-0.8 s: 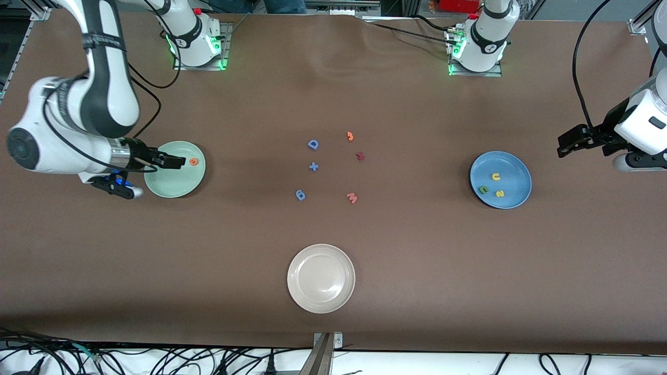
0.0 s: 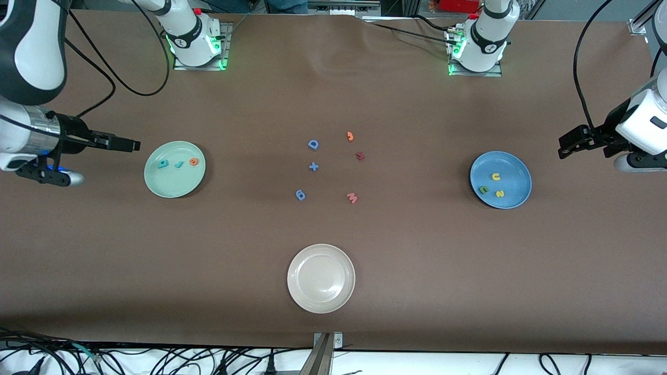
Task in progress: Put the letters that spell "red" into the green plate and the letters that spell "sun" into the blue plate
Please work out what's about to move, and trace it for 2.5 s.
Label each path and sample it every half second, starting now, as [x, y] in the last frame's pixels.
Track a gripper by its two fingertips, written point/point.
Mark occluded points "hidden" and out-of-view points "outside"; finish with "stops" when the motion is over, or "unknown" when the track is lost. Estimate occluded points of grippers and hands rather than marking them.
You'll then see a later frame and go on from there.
robot's right gripper: [109, 139]/[139, 146] [104, 135]/[137, 141] [109, 139]/[143, 144] [94, 143]/[128, 145] [90, 147]/[126, 148] [81, 148]/[118, 149]

